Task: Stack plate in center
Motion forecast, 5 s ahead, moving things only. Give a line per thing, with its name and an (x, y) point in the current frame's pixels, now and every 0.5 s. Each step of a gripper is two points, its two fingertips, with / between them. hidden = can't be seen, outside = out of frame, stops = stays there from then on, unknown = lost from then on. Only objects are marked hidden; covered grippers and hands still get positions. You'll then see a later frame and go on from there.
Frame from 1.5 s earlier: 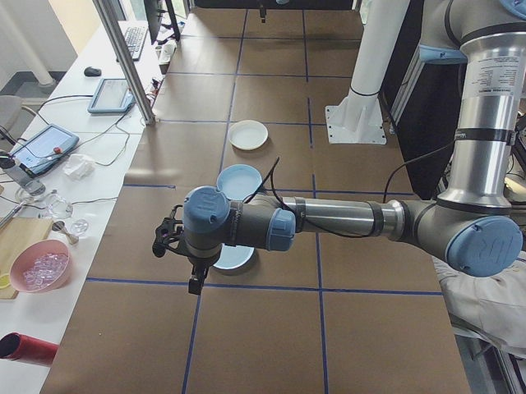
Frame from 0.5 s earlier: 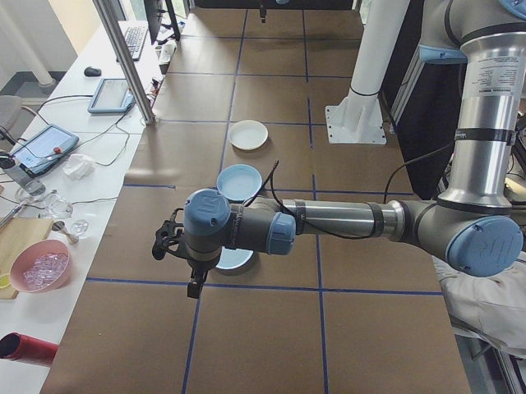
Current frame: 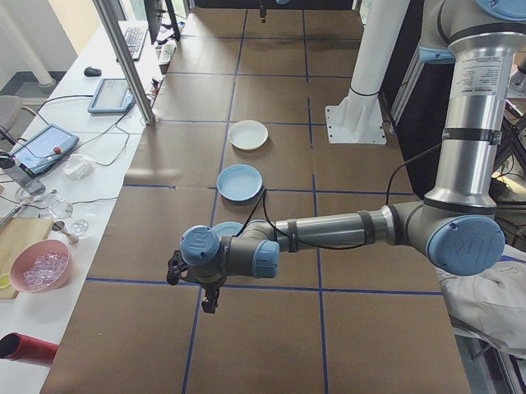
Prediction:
light blue plate: (231, 245) (231, 245) (231, 245) (231, 241) (233, 224) (235, 208) (237, 194) (239, 183) stops
left gripper: (208, 313)/(210, 307) (210, 302)/(214, 297) (212, 290)/(218, 288) (215, 275)/(221, 273) (218, 250)/(223, 246) (221, 224)/(225, 220) (221, 210)/(224, 205) (220, 198)/(222, 193) (218, 194)/(219, 189) (216, 193)/(218, 187) (215, 191)/(217, 185)

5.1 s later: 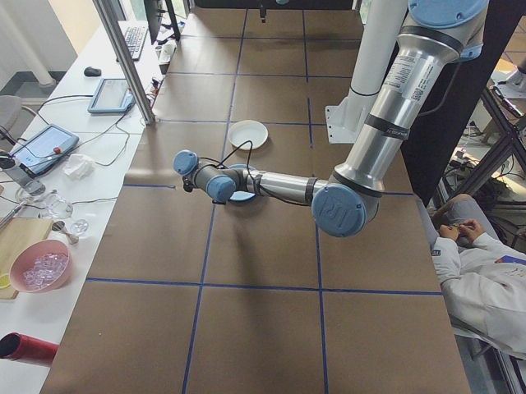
cream white plate: (247, 135) (247, 135) (247, 135) (247, 135) (244, 134) (238, 133) (235, 141) (234, 157) (234, 172) (238, 178) (239, 179)
left gripper: (215, 190)/(217, 185) (221, 172)/(223, 167) (228, 154)/(230, 148) (234, 146)/(235, 141) (233, 145)/(234, 141) (226, 144)/(227, 140) (222, 154)/(223, 149) (220, 170)/(222, 166) (219, 186)/(221, 182) (223, 192)/(224, 188) (223, 193)/(225, 189)

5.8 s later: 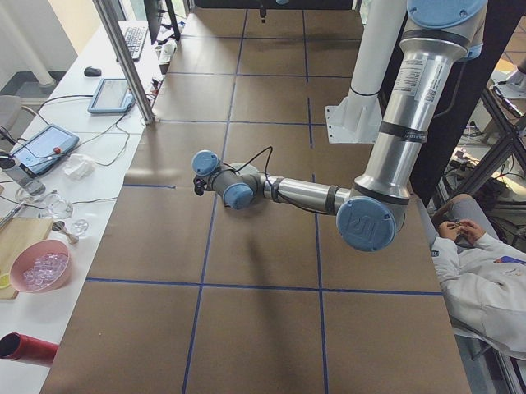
left gripper: (223, 195)/(225, 190) (220, 219)/(225, 217) (201, 258)/(208, 256) (190, 290)/(198, 287) (199, 299)/(207, 296) (208, 308)/(217, 305) (213, 313)/(222, 309) (217, 315)/(225, 310) (221, 317)/(228, 311) (223, 318)/(230, 312) (224, 319)/(231, 314)

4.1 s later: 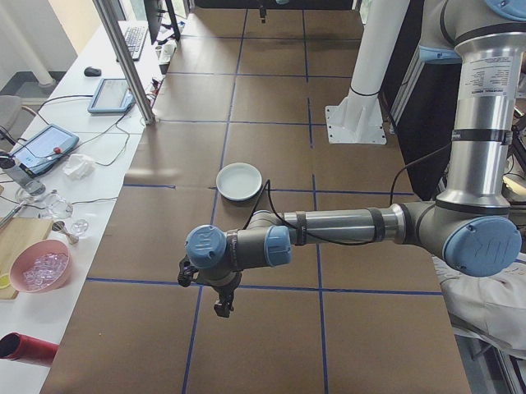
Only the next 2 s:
left gripper: (221, 317)/(228, 311) (223, 318)/(230, 312) (224, 320)/(231, 314) (226, 321)/(233, 315) (235, 322)/(241, 316)

